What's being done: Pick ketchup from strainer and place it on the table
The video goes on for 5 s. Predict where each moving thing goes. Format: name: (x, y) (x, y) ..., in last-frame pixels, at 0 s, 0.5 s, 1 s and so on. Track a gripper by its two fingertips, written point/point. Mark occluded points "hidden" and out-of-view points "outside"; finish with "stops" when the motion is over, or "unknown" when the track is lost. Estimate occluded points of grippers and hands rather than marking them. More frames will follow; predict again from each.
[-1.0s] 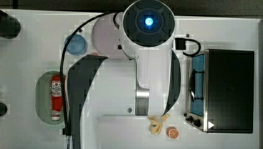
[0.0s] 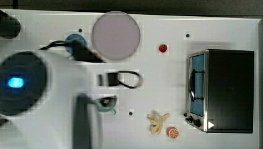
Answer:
red ketchup bottle: hidden hidden (59, 96) (59, 96) (59, 96) (59, 96) (58, 94) (58, 94) (45, 83) hidden hidden
gripper: (106, 94)/(83, 76) (67, 102)/(44, 93) (44, 103)/(19, 99) (57, 105)/(36, 105) (62, 101)/(43, 101) (67, 99)/(50, 97) (63, 95)/(51, 94) (61, 100)/(49, 97) (46, 87)/(31, 82) (78, 65)/(63, 60) (146, 53)/(131, 48)

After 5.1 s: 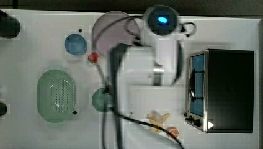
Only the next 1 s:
gripper: (158, 55)/(145, 50) (162, 74)/(151, 69) (143, 82)/(131, 79)

